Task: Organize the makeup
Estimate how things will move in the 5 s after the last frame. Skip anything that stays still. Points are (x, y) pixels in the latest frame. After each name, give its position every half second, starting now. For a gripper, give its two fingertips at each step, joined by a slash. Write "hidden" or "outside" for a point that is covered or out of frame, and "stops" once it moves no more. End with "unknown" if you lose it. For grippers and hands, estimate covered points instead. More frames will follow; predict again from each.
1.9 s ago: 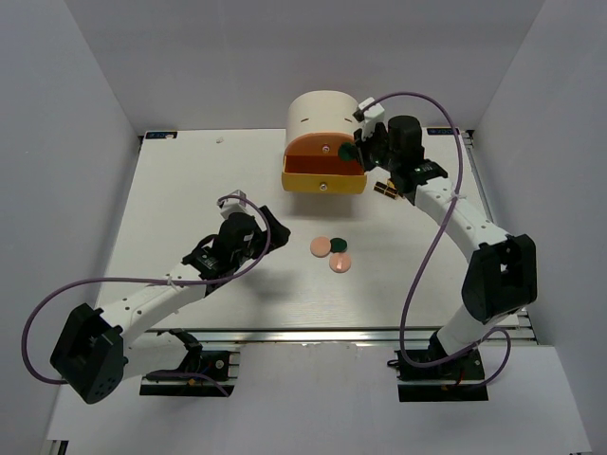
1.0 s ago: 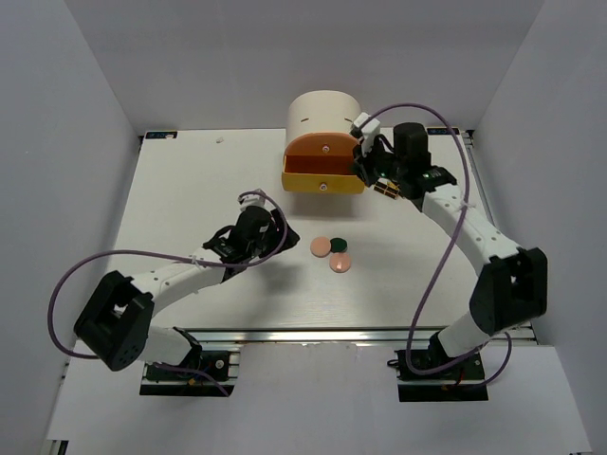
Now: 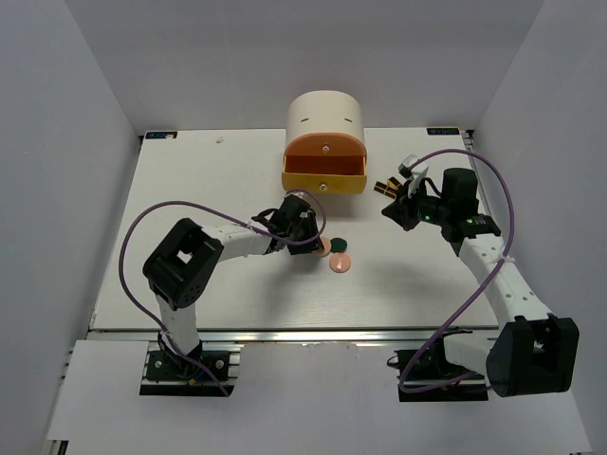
pink round puff: (321, 246) (324, 246) (323, 234) (321, 198) (312, 172) hidden hidden (306, 173) stops
pink round puff with ribbon: (340, 263) (340, 263) (340, 263) (340, 263) (340, 263) (340, 263) (340, 262) (340, 261) (338, 258) (331, 255) (322, 222)
robot's left gripper: (311, 250)/(323, 248) (318, 251)/(318, 251) (315, 246)/(315, 246) (319, 192)/(319, 192) (307, 164)/(307, 164) (294, 167)/(310, 163) (280, 168)/(301, 163) (250, 212)/(271, 204) (243, 223)/(264, 214) (251, 230)/(271, 221) (257, 233)/(279, 224)
robot's right gripper: (383, 210)/(383, 210) (384, 212)/(384, 212) (385, 213)/(385, 213) (384, 221)/(384, 221) (384, 225)/(384, 225) (369, 239)/(374, 231) (345, 256)/(350, 246) (339, 264)/(349, 252) (342, 259)/(345, 256) (339, 263)/(339, 263) (325, 223)/(325, 223)

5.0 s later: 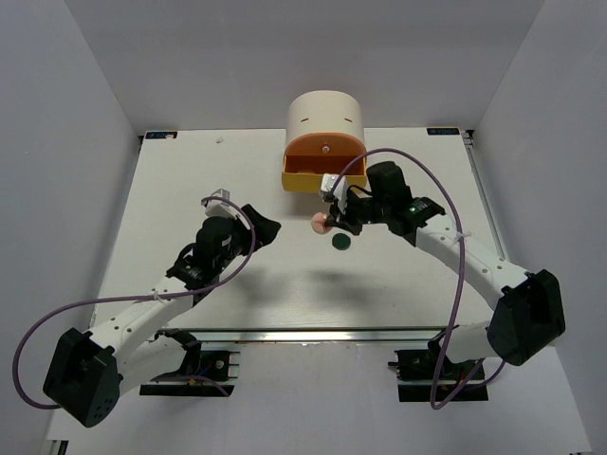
pink round puff with ribbon: (322, 223) (328, 160) (340, 151) (341, 166) (337, 170) stops
dark green round puff: (341, 242) (341, 242) (341, 242) (341, 242) (341, 242) (341, 242) (341, 242) (341, 241) (339, 241) (339, 218) (339, 170)
robot's left gripper: (257, 233)/(279, 224) (258, 235)/(280, 226) (258, 236)/(280, 227) (259, 236)/(281, 227) (272, 239)/(293, 231) (280, 242)/(302, 235) (278, 241)/(300, 234) (275, 243)/(297, 236) (274, 243)/(297, 236) stops
robot's right gripper: (325, 222)/(325, 222) (333, 160)/(333, 160) (344, 153)/(344, 153) (340, 162)/(351, 154) (344, 163)/(344, 162) (343, 228)/(348, 211) (342, 235)/(352, 222) (340, 245)/(350, 234) (341, 243)/(343, 241) (334, 218)/(334, 218) (340, 167)/(340, 167)

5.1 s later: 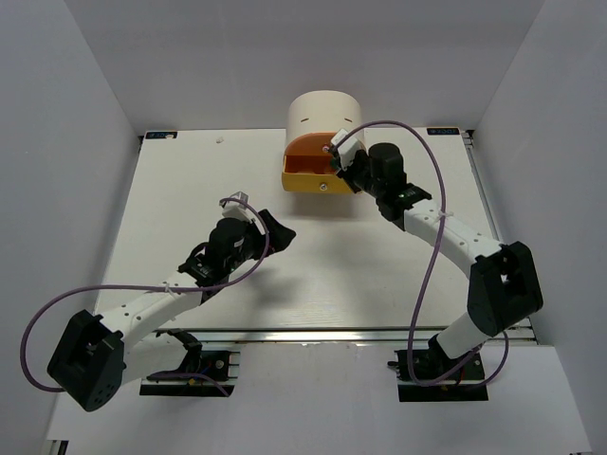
dark green round puff: (339, 164) (334, 168) (327, 173) (327, 173) hidden hidden hidden hidden hidden hidden hidden
yellow drawer: (324, 175) (324, 175) (324, 175) (324, 175) (324, 174) (325, 168) stops
robot's left gripper: (271, 239)/(294, 232) (270, 239)/(293, 232) (270, 239)/(293, 232) (265, 236)/(289, 229) (260, 235)/(284, 228) (261, 234)/(285, 227) (273, 221)/(293, 214) (309, 196)/(317, 189) (322, 187)/(328, 179) stops
robot's right gripper: (341, 167)/(341, 167) (340, 168)/(350, 157) (332, 173)/(332, 173) (333, 208)/(333, 208) (332, 193)/(332, 193) (329, 183)/(335, 164) (336, 181)/(336, 180) (388, 187)/(388, 187) (403, 192)/(403, 192) stops

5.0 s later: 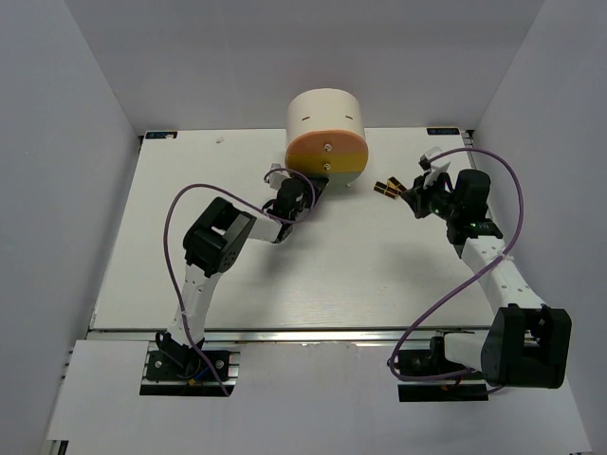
gray-green drawer: (326, 179) (318, 191) (317, 196) stops
black and gold lipstick: (385, 191) (385, 191) (385, 191) (385, 191) (385, 191) hidden hidden (375, 190) (340, 191) (326, 200) (311, 201)
robot's left gripper: (323, 184)/(325, 180) (315, 202)/(318, 197) (312, 221)/(319, 207) (308, 216)/(321, 199) (260, 220)/(279, 206) (243, 234)/(263, 219) (237, 234)/(259, 221) (235, 233)/(257, 220) (235, 234)/(257, 223) stops
robot's right gripper: (402, 193)/(402, 193) (400, 200)/(400, 200) (390, 205)/(404, 197) (383, 183)/(393, 171) (374, 192)/(382, 180) (378, 195)/(384, 186) (383, 207)/(387, 202) (368, 194)/(371, 186) (336, 194)/(338, 186) (332, 197)/(335, 186) (342, 186)/(345, 179)

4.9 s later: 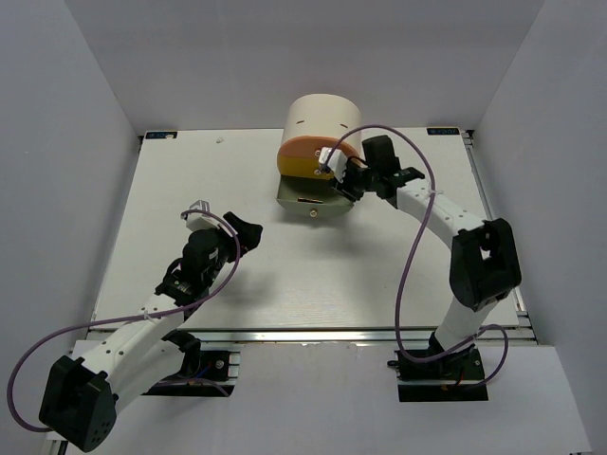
black and gold lipstick: hidden (399, 189) (399, 189) (399, 189) (398, 189) (396, 178) (361, 181) (328, 187) (323, 191) (319, 194) hidden
robot's right gripper: (335, 191)/(337, 182) (386, 183)/(403, 171) (387, 180)/(406, 170) (393, 188)/(405, 180) (396, 188)/(401, 184) (394, 179)/(399, 175) (361, 177)/(364, 170) (328, 190)/(330, 182) (323, 194)/(326, 179) (315, 201)/(315, 201) (318, 223)/(318, 223)

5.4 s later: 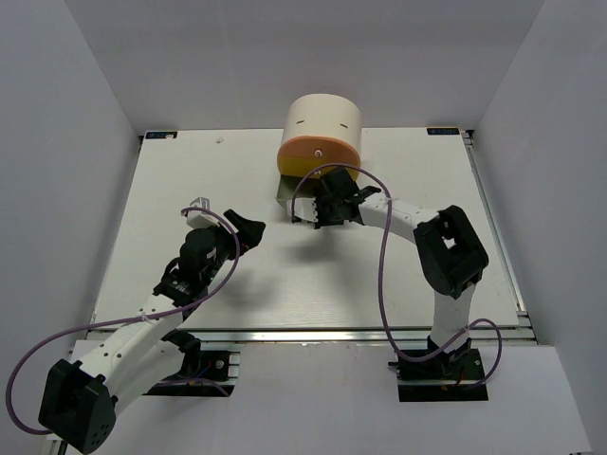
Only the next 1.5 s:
gray-green drawer: (316, 196) (316, 191) (315, 185) (315, 180)
robot's right gripper: (322, 217)/(322, 217) (319, 205)/(319, 205) (320, 192)/(320, 192) (321, 200)/(321, 197)

